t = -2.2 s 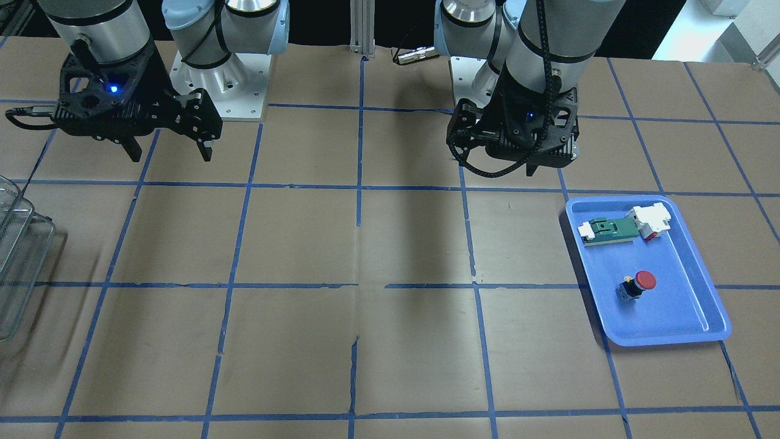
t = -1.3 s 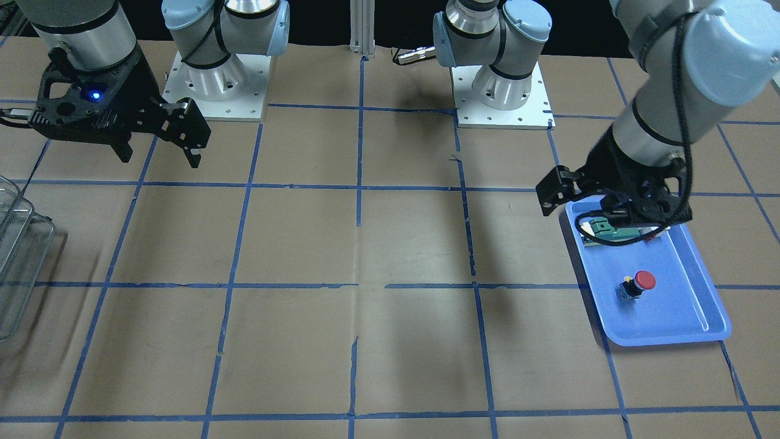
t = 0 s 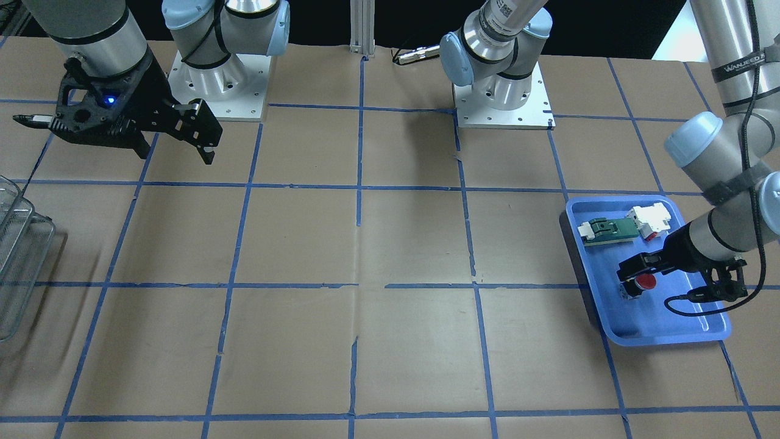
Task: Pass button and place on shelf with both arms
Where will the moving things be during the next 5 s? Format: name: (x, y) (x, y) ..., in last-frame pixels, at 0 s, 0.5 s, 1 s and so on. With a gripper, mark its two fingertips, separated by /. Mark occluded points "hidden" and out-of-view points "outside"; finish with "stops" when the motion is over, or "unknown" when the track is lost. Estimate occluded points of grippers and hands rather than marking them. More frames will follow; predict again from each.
red push button: (637, 284) (624, 278) (610, 273) (560, 253) (435, 212) (297, 169) (236, 116) (225, 105) (222, 98) (221, 93) (221, 88)
robot's left gripper: (657, 270)/(619, 276) (650, 276)/(622, 280) (643, 277)/(626, 278) (580, 245)/(566, 246) (448, 206)/(437, 212) (308, 153)/(296, 166) (251, 100)/(238, 117) (242, 91)/(229, 108) (239, 83)/(226, 99) (239, 82)/(226, 98) (238, 74)/(225, 89)
robot's right gripper: (208, 160)/(149, 154) (207, 161)/(148, 155) (206, 162)/(147, 157) (199, 161)/(138, 157) (188, 139)/(121, 155) (176, 112)/(115, 150) (185, 98)/(144, 149) (194, 47)/(165, 93) (198, 37)/(163, 77) (201, 55)/(161, 95) (218, 61)/(185, 104)

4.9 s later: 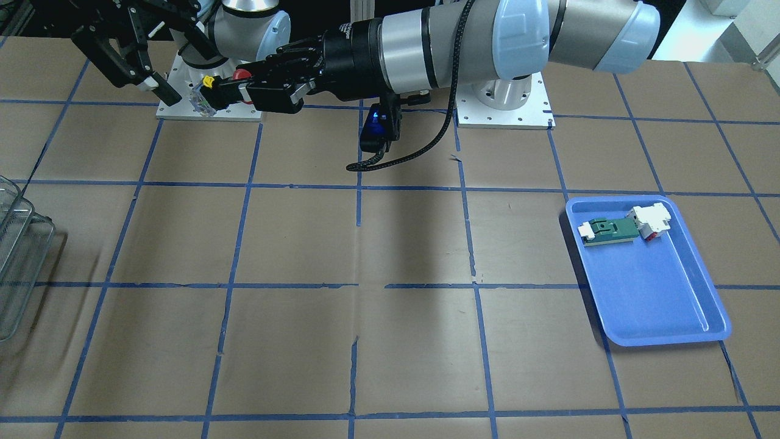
robot's left gripper: (238, 75)/(225, 91) (239, 69)/(226, 84) (240, 67)/(226, 82) (239, 65)/(226, 80) (240, 61)/(226, 75) (255, 49)/(225, 79) (276, 74)/(247, 99) (337, 163)/(301, 177) (431, 192)/(380, 196) (492, 186)/(436, 185) (505, 183)/(448, 181)
robot's right gripper: (214, 59)/(179, 102) (224, 63)/(192, 106) (229, 62)/(200, 104) (234, 71)/(212, 103) (229, 88)/(218, 104) (226, 90)/(215, 105) (133, 162)/(118, 179) outside outside outside outside

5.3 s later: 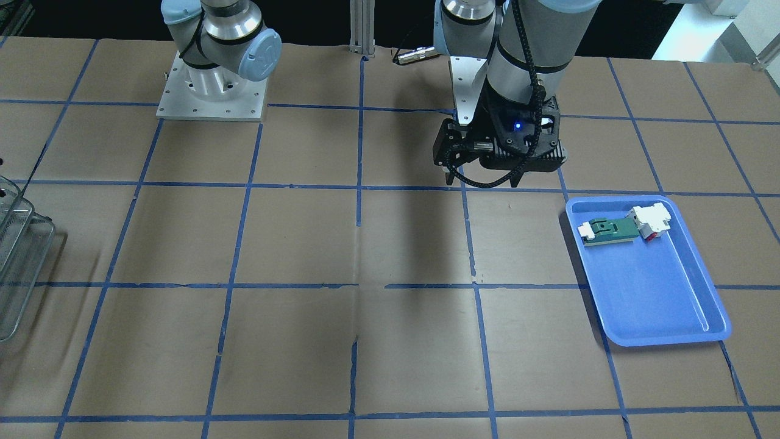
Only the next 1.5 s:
robot's right gripper: outside (122, 188)/(57, 224) (210, 197)/(136, 216) (216, 192)/(150, 191)

